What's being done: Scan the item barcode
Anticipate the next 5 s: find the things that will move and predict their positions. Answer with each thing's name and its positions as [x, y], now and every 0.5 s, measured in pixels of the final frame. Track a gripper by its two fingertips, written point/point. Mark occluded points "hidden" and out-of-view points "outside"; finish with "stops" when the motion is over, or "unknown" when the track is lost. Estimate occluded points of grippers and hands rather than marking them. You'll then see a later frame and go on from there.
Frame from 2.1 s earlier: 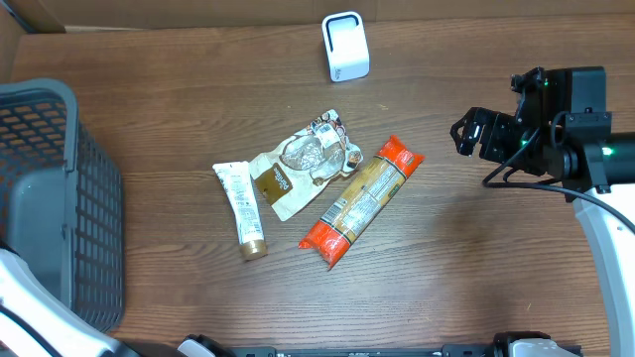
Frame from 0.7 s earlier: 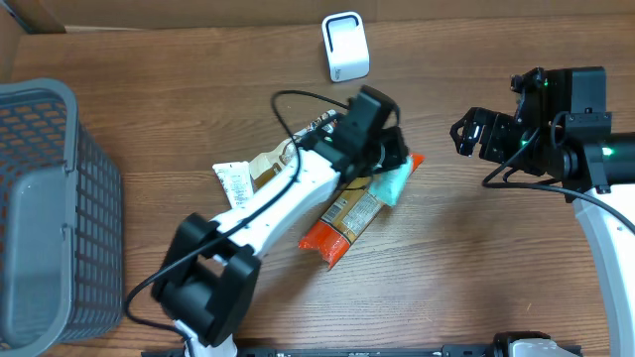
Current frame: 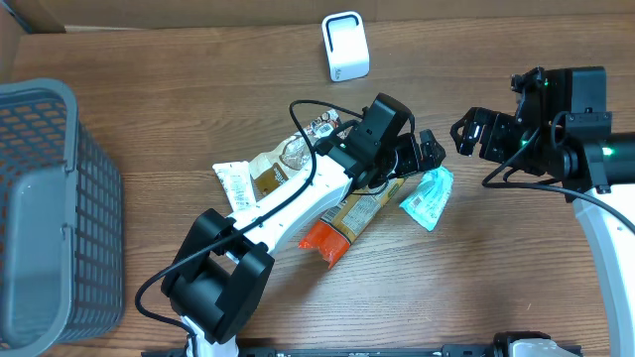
teal wipes packet: [428, 196] [428, 196] [428, 196] [428, 196] [428, 196] [427, 198] [425, 200] [437, 188] [457, 182] [453, 203] [448, 203]
robot's left gripper: [397, 171]/[441, 154] [359, 127]/[410, 124] [217, 142]/[274, 144] [184, 140]/[244, 146] stops
robot's right gripper: [452, 132]/[501, 145] [452, 132]/[501, 145] [452, 131]/[500, 144] [469, 128]/[520, 141] [457, 152]/[491, 154] [434, 179]/[460, 174] [431, 186]/[437, 185] [442, 179]/[443, 179] [466, 178]/[479, 188] [456, 192]/[494, 205] [450, 204]/[474, 207]

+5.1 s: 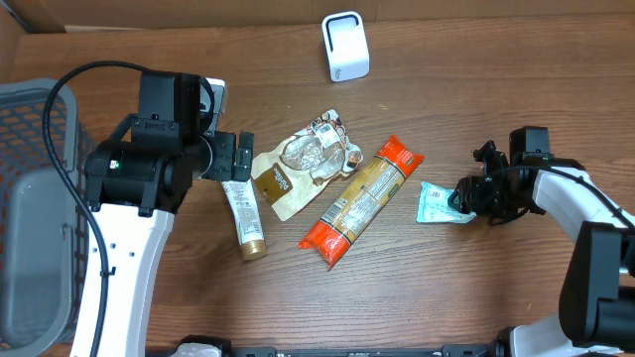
teal wipes packet: [447, 203] [434, 205] [431, 169] [397, 171] [384, 178] [386, 136] hidden hidden [348, 24] [348, 25] [361, 31]
robot's right gripper: [450, 205]/[471, 207] [445, 212]/[446, 212] [448, 159]/[448, 159] [414, 166]/[414, 166] [394, 174]/[394, 174] [402, 138]/[403, 138] [374, 13]/[374, 13] [357, 4]/[357, 3] [356, 18]/[356, 18] stops

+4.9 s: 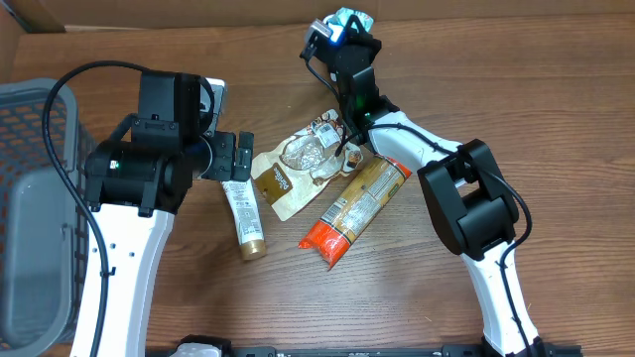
teal wipes packet: [348, 24] [412, 59] [476, 93] [506, 129] [513, 164] hidden hidden hidden hidden [516, 178] [516, 178]
spaghetti pack with orange ends: [361, 201] [361, 201] [361, 201] [361, 201] [361, 201] [364, 204] [368, 208] [372, 212] [379, 215] [383, 215] [382, 223]
robot's right gripper: [354, 20]/[354, 20] [394, 12]/[394, 12] [497, 95]/[497, 95] [537, 156]/[537, 156] [523, 172]/[540, 206] [432, 140]/[463, 160] [356, 143]/[392, 134] [374, 182]/[411, 175] [401, 217]/[443, 209] [380, 213]/[406, 190] [383, 221]/[404, 201]

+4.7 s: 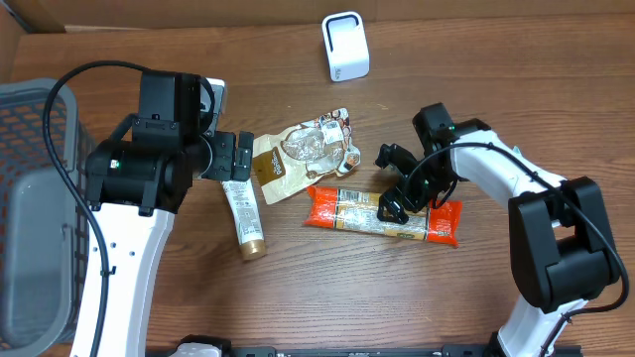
spaghetti pack with orange ends: [383, 215] [382, 228] [413, 201] [444, 174] [424, 185] [419, 189] [417, 189] [416, 189] [402, 131] [388, 73] [384, 41]
beige snack pouch with clear window: [304, 156] [304, 156] [305, 147] [307, 138] stops
robot's right gripper: [381, 219]/[405, 195] [392, 229]/[400, 223] [395, 229]/[396, 229] [444, 178]/[445, 177] [411, 203]/[432, 195] [393, 207]/[439, 196] [406, 210]/[451, 207] [415, 224]/[425, 224] [397, 197]/[402, 197] [383, 88]/[388, 87] [389, 48]/[395, 46]

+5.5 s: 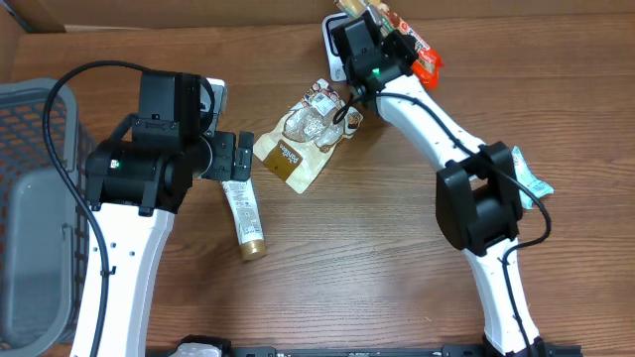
spaghetti pack with orange ends: [387, 27] [377, 23] [374, 32] [375, 27] [389, 20] [477, 72] [539, 121] [530, 130] stops
robot's right gripper: [406, 46]/[411, 42] [403, 39]/[406, 36] [403, 50]/[406, 46] [406, 50]/[409, 46] [424, 49]/[431, 46] [519, 90]/[524, 94] [505, 130]/[511, 141] [496, 140]/[510, 164] [397, 99]/[421, 115] [331, 134]/[353, 150] [318, 138]/[336, 150]

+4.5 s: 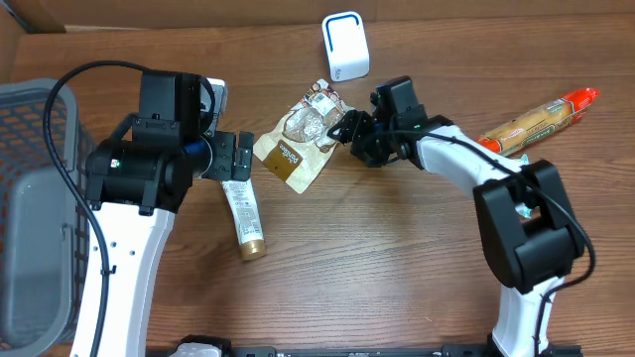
beige snack pouch with clear window: [308, 136] [308, 136] [311, 155] [321, 179] [334, 196] [332, 196] [330, 195] [329, 196] [322, 198] [314, 193] [319, 192]
robot's right gripper: [331, 134]/[353, 150] [318, 138]/[336, 150] [321, 149]/[321, 149] [343, 184]/[343, 184] [358, 192]/[358, 192] [352, 189]/[356, 188] [336, 175]/[361, 178] [349, 167]/[374, 172] [326, 167]/[346, 174] [325, 178]/[329, 179] [333, 174]/[333, 174]

